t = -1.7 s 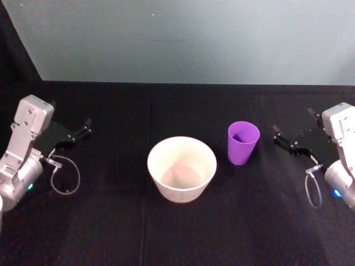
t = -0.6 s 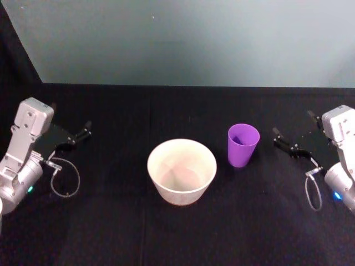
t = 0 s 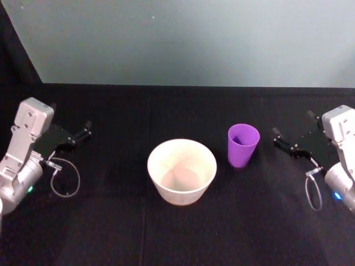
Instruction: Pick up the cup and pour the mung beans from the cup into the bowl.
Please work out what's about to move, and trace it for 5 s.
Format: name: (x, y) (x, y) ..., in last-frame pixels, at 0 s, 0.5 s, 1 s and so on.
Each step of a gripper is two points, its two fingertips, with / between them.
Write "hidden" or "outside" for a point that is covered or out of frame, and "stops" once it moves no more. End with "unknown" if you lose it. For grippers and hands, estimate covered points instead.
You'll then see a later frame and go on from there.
purple cup: (242, 143) (242, 143) (242, 143) (242, 143) (242, 143) (242, 143) (242, 143) (243, 143) (243, 144) (253, 121) (262, 99)
robot's right gripper: (275, 129)/(308, 112) (277, 143)/(309, 125) (254, 167)/(281, 147) (244, 159)/(270, 142) (232, 149)/(259, 134) (227, 144)/(254, 128) (225, 140)/(252, 125) (224, 140)/(251, 125) (227, 138)/(248, 126) (231, 129)/(252, 116) (244, 94)/(268, 81)

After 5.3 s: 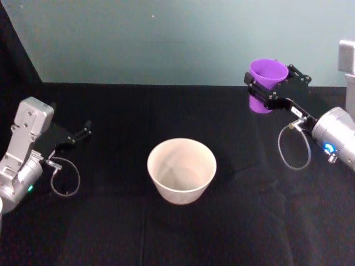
purple cup: (267, 84) (271, 69) (271, 71) (271, 71) (270, 74) (273, 74) (273, 74) (273, 74) (273, 74) stops
robot's right gripper: (248, 77)/(273, 64) (253, 61)/(278, 49) stops

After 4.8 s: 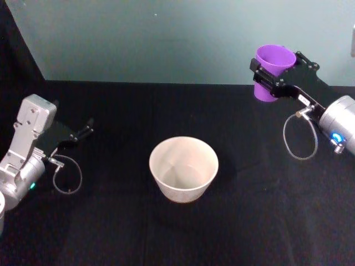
purple cup: (273, 71) (270, 71) (270, 72) (270, 74) (270, 74) (270, 74) (270, 74) (270, 74) (262, 76) (255, 78) (237, 93)
robot's right gripper: (252, 63)/(277, 51) (252, 63)/(277, 51) (252, 63)/(277, 51) (252, 63)/(277, 51) (252, 63)/(277, 51) (252, 63)/(277, 51) (252, 63)/(277, 51) (252, 63)/(277, 51) (251, 63)/(277, 50) (236, 71)/(260, 57) (217, 97)/(238, 75)

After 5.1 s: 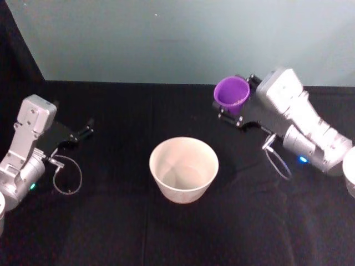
purple cup: (232, 97) (228, 109) (226, 121) (222, 123) (216, 127) (214, 127) (213, 127) (215, 123) (222, 117) (234, 105) (243, 106)
green mung beans: (237, 104) (234, 115) (222, 127) (213, 133) (203, 142) (190, 161) (182, 173) (180, 177) stops
robot's right gripper: (215, 102)/(234, 79) (211, 122)/(222, 93) (208, 132)/(209, 105) (207, 134)/(203, 110) (203, 140)/(197, 118) (203, 143)/(195, 123) (203, 143)/(191, 127) (207, 137)/(192, 126) (211, 129)/(198, 117) (215, 113)/(219, 88) (227, 106)/(247, 81)

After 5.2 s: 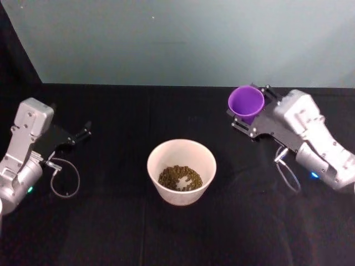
purple cup: (246, 107) (252, 121) (254, 124) (254, 127) (257, 134) (257, 141) (254, 149) (248, 152) (247, 154) stops
robot's right gripper: (230, 109)/(250, 86) (236, 121)/(257, 103) (235, 123)/(256, 105) (235, 126)/(255, 108) (239, 133)/(258, 116) (240, 137)/(259, 123) (237, 143)/(255, 130) (234, 148)/(251, 133) (232, 149)/(250, 134) (230, 152)/(253, 132) (233, 144)/(258, 123)

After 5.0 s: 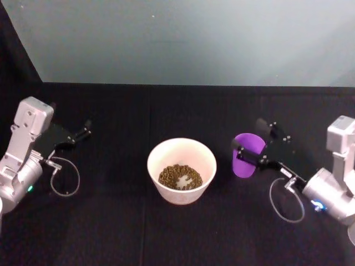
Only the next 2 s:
robot's right gripper: (233, 144)/(258, 123) (274, 105)/(308, 94) (303, 106)/(339, 101) (305, 109)/(342, 105) (305, 109)/(342, 105)

